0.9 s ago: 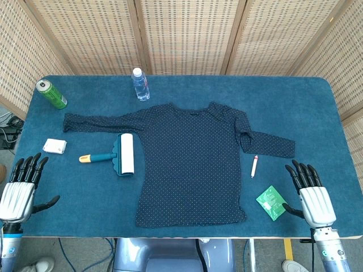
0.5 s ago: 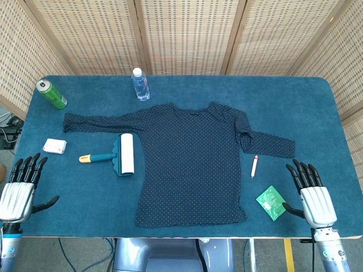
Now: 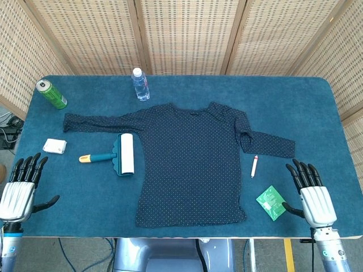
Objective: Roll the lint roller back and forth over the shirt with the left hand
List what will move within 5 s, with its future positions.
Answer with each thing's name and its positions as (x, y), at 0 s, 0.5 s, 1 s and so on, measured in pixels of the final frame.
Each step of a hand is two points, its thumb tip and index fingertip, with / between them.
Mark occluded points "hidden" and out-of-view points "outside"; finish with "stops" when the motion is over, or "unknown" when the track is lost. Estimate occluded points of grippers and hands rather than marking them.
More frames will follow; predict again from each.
teal lint roller: (117, 155) (117, 155) (117, 155) (117, 155) (117, 155) (117, 155) (117, 155) (121, 146) (129, 146) (145, 150) (162, 151)
left robot hand: (60, 196)/(48, 157) (60, 182)/(47, 156) (73, 168)/(70, 149) (82, 159)/(81, 143) (92, 163)/(91, 151) (98, 164)/(96, 153) (99, 163)/(98, 153) (100, 155)/(98, 146) (107, 151)/(106, 143) (125, 153)/(126, 146) (141, 155)/(144, 148)
right robot hand: (282, 203)/(286, 164) (284, 202)/(288, 163) (284, 202)/(289, 163) (284, 201)/(289, 163) (284, 201)/(289, 163) (284, 201)/(289, 163) (284, 201)/(289, 163) (285, 201)/(290, 162) (288, 199)/(294, 160) (292, 197)/(299, 158) (293, 196)/(301, 158)

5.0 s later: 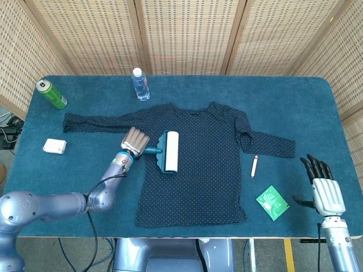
teal lint roller: (162, 151) (183, 155) (174, 154) (147, 151) (155, 152) (179, 158) (176, 158) (146, 156) (130, 151) (120, 153) (120, 153)
left robot hand: (141, 155)/(144, 148) (166, 157)/(169, 151) (157, 156)/(159, 149) (128, 154)/(131, 147) (135, 155)/(139, 149) (162, 162)/(166, 155) (160, 161)/(163, 154) (128, 159)/(131, 151) (108, 156)/(111, 148) (100, 161)/(108, 128) (83, 180)/(79, 142)
right robot hand: (293, 196)/(301, 158) (293, 196)/(302, 158) (292, 197)/(300, 158) (287, 200)/(293, 160) (287, 200)/(293, 161) (289, 199)/(296, 160) (287, 200)/(294, 161) (281, 204)/(285, 164) (277, 207)/(278, 168) (276, 209)/(277, 169) (279, 206)/(281, 167)

